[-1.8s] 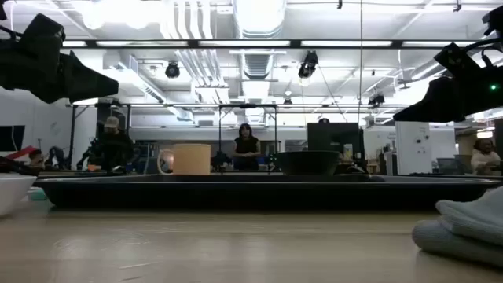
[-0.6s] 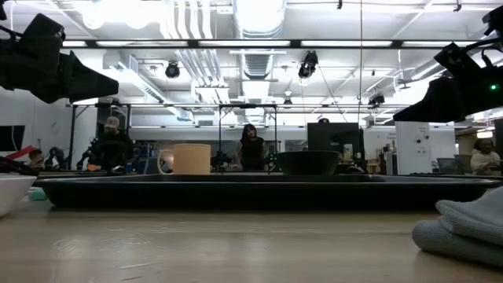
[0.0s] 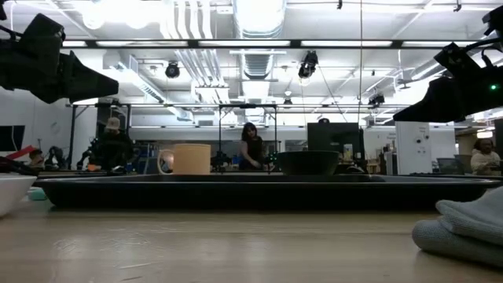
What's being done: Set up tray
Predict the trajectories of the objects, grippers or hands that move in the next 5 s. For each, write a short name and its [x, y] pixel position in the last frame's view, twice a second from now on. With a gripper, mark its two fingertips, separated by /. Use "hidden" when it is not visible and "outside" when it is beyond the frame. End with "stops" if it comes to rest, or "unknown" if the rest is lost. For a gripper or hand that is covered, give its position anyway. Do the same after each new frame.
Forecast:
peach mug: [188, 160] [188, 160] [188, 160] [188, 160] [188, 160] [188, 160] [188, 160] [187, 160] [180, 159] [172, 159] [166, 159]
robot's left gripper: [117, 90]/[119, 88] [117, 90]/[119, 88] [118, 86]/[120, 83] [120, 72]/[121, 68] [137, 43]/[143, 41] [179, 98]/[178, 100] [186, 135]/[185, 138] [184, 149]/[183, 152] [185, 151]/[185, 151] [181, 131]/[181, 131] [167, 150]/[167, 150]

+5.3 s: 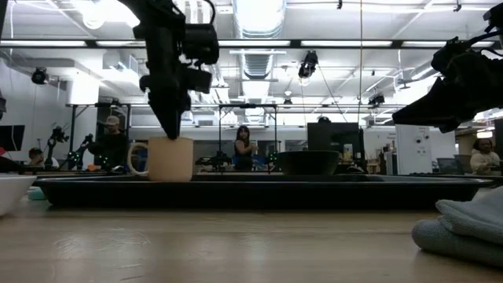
white plate: [11, 193] [11, 193] [11, 193] [12, 195] [23, 177] [80, 95] [218, 128] [242, 155] [227, 163] [235, 168] [239, 173]
teal-handled spoon: [36, 193] [36, 193] [36, 193] [36, 193] hidden [47, 192] stops
robot's left gripper: [175, 137]/[173, 137] [97, 92]/[72, 87] outside outside outside [80, 98]/[80, 98] [191, 114]/[191, 114] [225, 136]/[225, 136] [215, 145]/[215, 145] [220, 157]/[220, 157] [218, 161]/[219, 162]

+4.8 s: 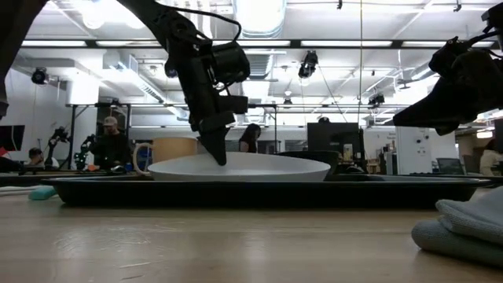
dark bowl: [308, 164] [308, 164] [308, 164] [308, 164] [308, 164] [308, 164] [307, 138] [265, 142] [243, 151] stops
robot's left gripper: [221, 161]/[221, 161] [224, 149]/[226, 151] [233, 88]/[233, 87] [173, 56]/[169, 51] [150, 58]/[145, 51] [147, 40]/[140, 32] [147, 40]/[140, 32] [147, 41]/[141, 32] [147, 41]/[141, 32] [146, 43]/[139, 34] [143, 47]/[138, 37]
robot's right gripper: [394, 121]/[393, 123] [396, 121]/[394, 123] [381, 97]/[380, 100] [327, 110]/[328, 113] [291, 147]/[292, 149] [297, 162]/[299, 163] [302, 131]/[302, 131] [262, 121]/[262, 121] [249, 151]/[248, 151] [323, 68]/[302, 77] outside/[326, 14]

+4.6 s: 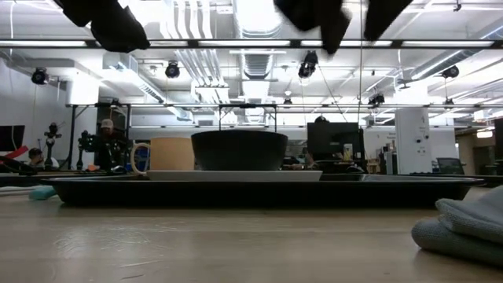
gray cloth: [467, 229] [467, 229] [467, 229] [467, 229] [467, 229] [467, 229] [467, 229] [461, 226] [455, 224] [452, 224] [445, 197]
robot's left gripper: [145, 44]/[139, 36] [143, 47]/[138, 37] [143, 48]/[138, 39] [144, 48]/[138, 39] [144, 49]/[140, 39] [143, 51]/[139, 42] [138, 66]/[133, 58] [138, 65]/[133, 57] [137, 67]/[132, 59] stops
robot's right gripper: [364, 47]/[331, 57] outside/[349, 2] outside outside outside outside outside outside outside outside outside

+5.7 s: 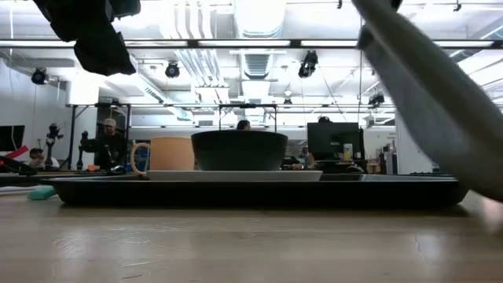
gray cloth: [440, 102] [393, 79] [389, 86] [408, 96] [399, 115] [381, 138] [363, 161] [358, 170] [358, 173] stops
robot's left gripper: [132, 70]/[128, 61] [129, 74]/[125, 65] [111, 91]/[106, 83] [103, 101]/[98, 95] [103, 100]/[98, 94] [103, 100]/[98, 94] [95, 106]/[91, 100] [53, 153]/[58, 151] [72, 165]/[78, 165] stops
robot's right gripper: [380, 27]/[380, 27] outside [351, 42]/[351, 42] outside [344, 29]/[344, 29] [335, 93]/[335, 93] [335, 147]/[335, 147] [332, 137]/[327, 137] [326, 106]/[320, 111] [330, 156]/[325, 156] [327, 170]/[322, 169]

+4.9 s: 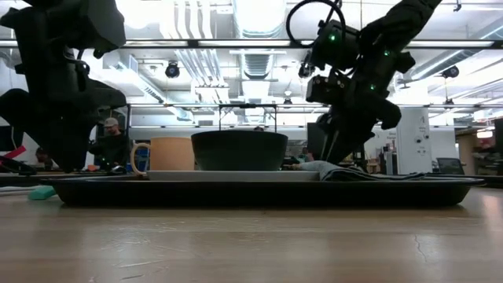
peach mug: [167, 160] [167, 160] [167, 160] [167, 160] [167, 160] [167, 160] [167, 160] [167, 160] [180, 160] stops
white plate: [234, 180] [234, 180] [234, 180] [234, 180] [234, 180] [234, 180] [234, 180] [234, 180] [255, 180] stops
dark bowl: [240, 153] [239, 153] [239, 153] [239, 153] [239, 153] [239, 153] [239, 153] [239, 153] [259, 153] stops
gray cloth: [358, 175] [371, 180] [371, 179] [372, 179] [373, 178] [373, 178] [373, 178] [373, 178] [397, 178] stops
teal-handled spoon: [47, 192] [47, 192] [46, 192] [45, 191] [44, 191] [36, 191] [30, 191] [35, 190] [60, 134] [130, 30] hidden
black tray: [263, 191] [263, 191] [263, 191] [263, 191] [263, 191] [263, 191] [263, 191] [263, 191] [289, 191] stops
robot's left gripper: [75, 167]/[82, 166] [74, 167]/[81, 166] [73, 167]/[80, 166] [81, 170]/[87, 170] [82, 187]/[89, 187] [59, 185]/[68, 186] [25, 189]/[45, 189] [12, 197]/[19, 198] [24, 131]/[29, 132] [106, 39]/[108, 34] outside
robot's right gripper: [327, 167]/[323, 167] [342, 189]/[337, 188] [353, 175]/[347, 175] [347, 113]/[341, 116] [354, 114]/[347, 117] [360, 117]/[354, 119] [360, 117]/[355, 119] [361, 119]/[355, 121] [359, 119]/[355, 120] [330, 59]/[322, 67] outside

